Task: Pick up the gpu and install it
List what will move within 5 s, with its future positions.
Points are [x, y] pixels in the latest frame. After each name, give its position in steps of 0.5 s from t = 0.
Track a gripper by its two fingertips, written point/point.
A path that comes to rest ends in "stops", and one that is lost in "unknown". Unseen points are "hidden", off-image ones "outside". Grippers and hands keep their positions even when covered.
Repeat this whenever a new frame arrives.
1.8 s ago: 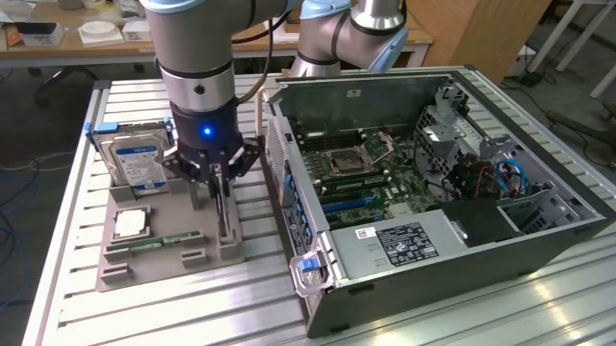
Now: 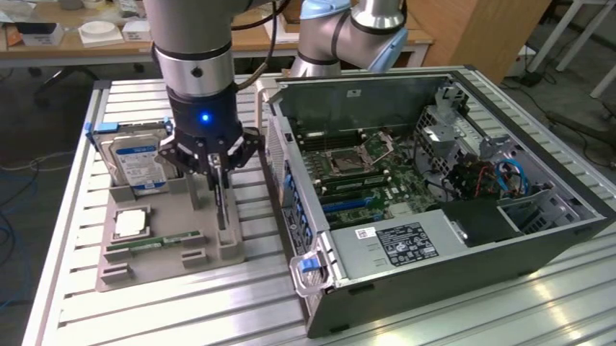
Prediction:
graphics card: [220, 194] [219, 190] [219, 186] [218, 183] [217, 179] [217, 177] [217, 174] [216, 170] [216, 166] [215, 162] [215, 158]
gripper: [224, 186]/[213, 187] [224, 183]/[213, 184] [224, 180]/[212, 181] [223, 176]/[212, 178] [223, 174]/[211, 175] [222, 171]/[211, 172] [222, 167]/[210, 169] [222, 164]/[210, 165] [221, 159]/[209, 161] [220, 154]/[208, 156] [220, 151]/[208, 153]

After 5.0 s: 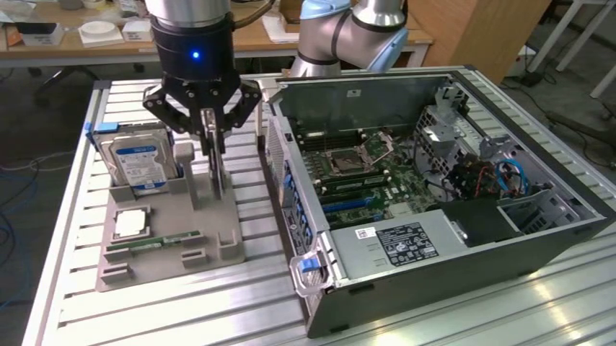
graphics card: [215, 158] [214, 152] [213, 147] [212, 141] [211, 136] [211, 129] [210, 124] [209, 119] [208, 114] [212, 113] [217, 112]
gripper: [220, 151]/[208, 153] [220, 148]/[207, 150] [219, 143]/[206, 145] [218, 137]/[205, 138] [217, 130]/[204, 131] [216, 124]/[203, 125] [216, 118]/[202, 120] [215, 114]/[201, 115] [215, 110]/[201, 111] [215, 107]/[201, 108] [220, 107]/[206, 108]

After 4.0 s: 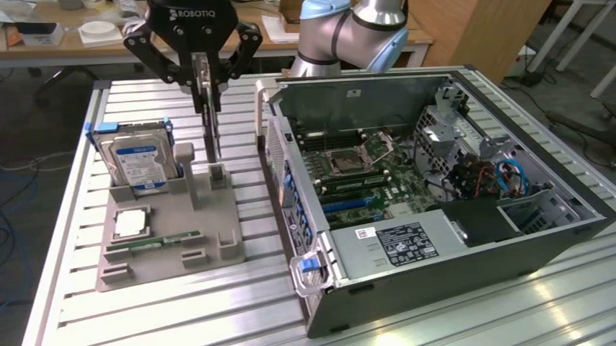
graphics card: [208, 114] [212, 113] [217, 112] [221, 110] [227, 109] [234, 108] [240, 107] [246, 106] [252, 106] [260, 105] [269, 105]
gripper: [215, 110]/[201, 111] [215, 107]/[201, 108] [220, 107]/[206, 108] [227, 106]/[213, 107] [232, 105]/[218, 107] [238, 105]/[225, 106] [245, 105]/[231, 106] [250, 104]/[237, 105] [256, 104]/[243, 105] [264, 103]/[251, 104] [274, 102]/[261, 103]

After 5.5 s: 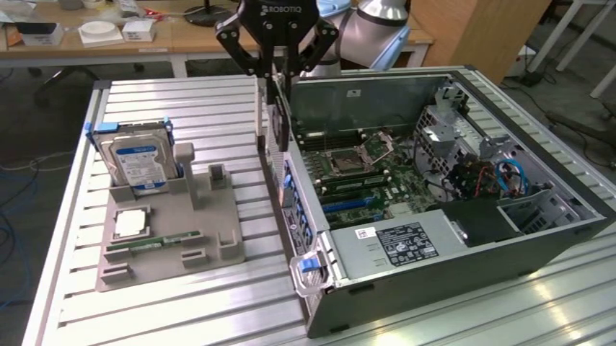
graphics card: [279, 104] [287, 103] [293, 102] [299, 102] [307, 102] [315, 101] [322, 101] [333, 100] [346, 99] [360, 98] [374, 96]
gripper: [282, 102]/[269, 103] [289, 102]/[277, 103] [295, 101]/[283, 102] [300, 101]/[288, 102] [306, 101]/[294, 102] [313, 101]/[301, 102] [323, 100]/[311, 101] [333, 99]/[322, 100] [347, 98]/[336, 99] [362, 97]/[351, 98] [374, 96]/[364, 96]

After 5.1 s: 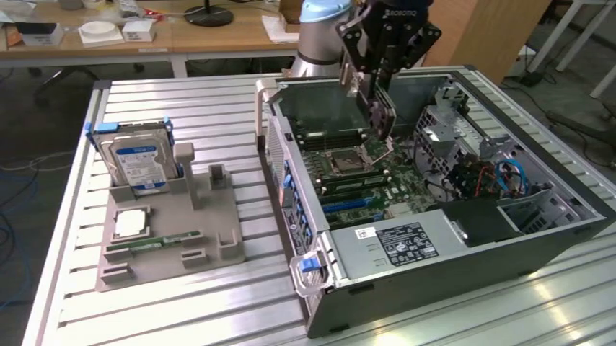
graphics card: [376, 96] [387, 95] [393, 95] stops
gripper: [377, 96]/[366, 96] [388, 95]/[378, 95] [396, 94]/[386, 95] stops

